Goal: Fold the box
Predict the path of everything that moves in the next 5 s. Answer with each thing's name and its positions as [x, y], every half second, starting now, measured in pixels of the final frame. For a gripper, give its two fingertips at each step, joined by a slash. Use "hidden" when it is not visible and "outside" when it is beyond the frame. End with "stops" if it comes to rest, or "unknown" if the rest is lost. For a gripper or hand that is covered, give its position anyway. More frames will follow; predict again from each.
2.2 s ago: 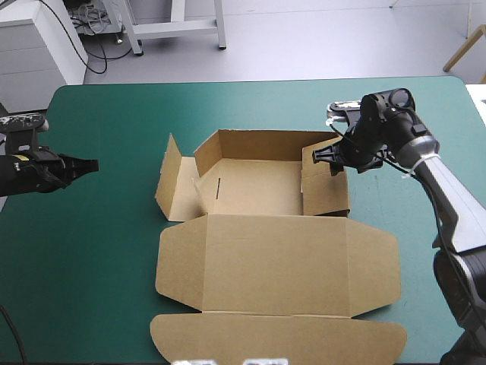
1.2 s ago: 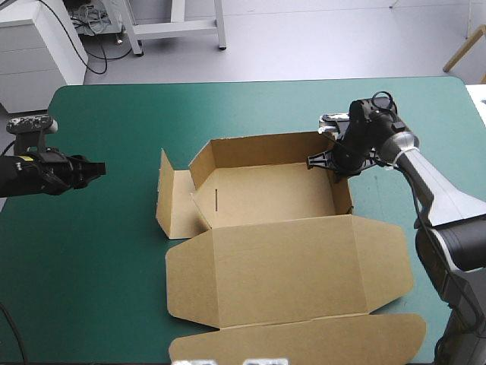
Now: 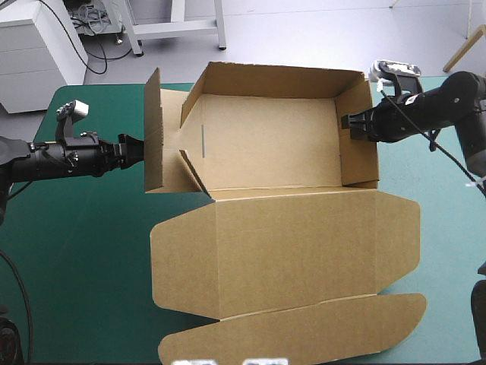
brown cardboard box: [283, 211] [254, 222] [231, 229] [222, 232] [217, 241] [212, 249] [241, 245] [256, 251] [253, 253] stops
left gripper: [152, 152]/[150, 147] [158, 152]/[156, 147] [163, 155]/[162, 150] [170, 171]/[167, 166] [159, 188]/[153, 184] [141, 192]/[130, 191] [174, 185]/[164, 184] [194, 191]/[184, 189] [199, 194]/[181, 189] [207, 199]/[177, 188] [210, 184]/[178, 173]
right gripper: [352, 138]/[363, 137] [314, 147]/[325, 146] [286, 155]/[296, 155] [273, 159]/[282, 158] [266, 167]/[276, 165] [268, 175]/[278, 173] [302, 172]/[312, 170] [316, 183]/[326, 181] [312, 185]/[327, 184] [307, 186]/[331, 185] [298, 181]/[325, 178]

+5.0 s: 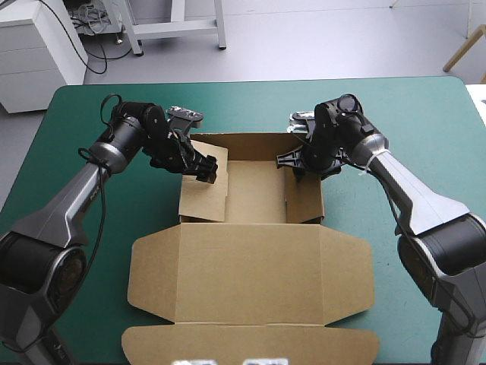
brown cardboard box: [251, 254] [251, 250] [251, 251] [251, 251] [251, 251] [253, 252] [286, 242] [361, 220] [424, 208] stops
left gripper: [210, 182]/[178, 172] [207, 180]/[175, 169] [181, 136]/[180, 114] [154, 130]/[139, 106] [132, 200]/[114, 173] [114, 299]/[97, 259] [106, 356]/[90, 310] [108, 360]/[91, 316] stops
right gripper: [298, 180]/[325, 178] [298, 171]/[324, 168] [314, 140]/[340, 137] [316, 146]/[342, 144] [304, 171]/[329, 169] [305, 180]/[321, 177] [336, 169]/[346, 167] [382, 148]/[392, 146] outside outside outside

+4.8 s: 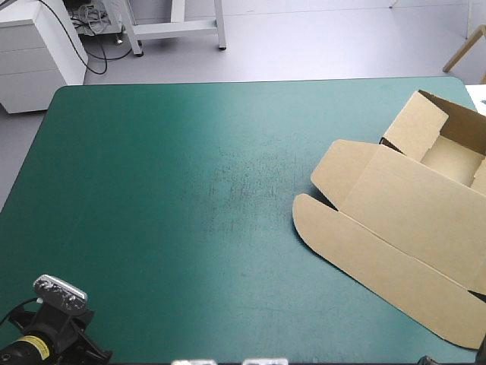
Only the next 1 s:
right gripper: outside [418, 230]/[446, 224] [392, 313]/[416, 286]

